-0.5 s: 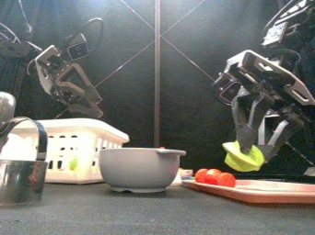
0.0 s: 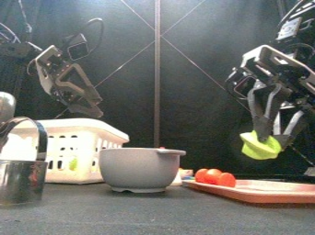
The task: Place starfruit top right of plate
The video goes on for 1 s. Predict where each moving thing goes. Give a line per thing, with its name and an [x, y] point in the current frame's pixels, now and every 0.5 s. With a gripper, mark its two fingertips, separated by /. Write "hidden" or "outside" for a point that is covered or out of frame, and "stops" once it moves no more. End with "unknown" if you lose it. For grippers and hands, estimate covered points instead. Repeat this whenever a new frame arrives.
green starfruit: [260, 146] [305, 153] [313, 170]
right gripper: [262, 140]/[276, 151] [311, 150]/[313, 158] outside

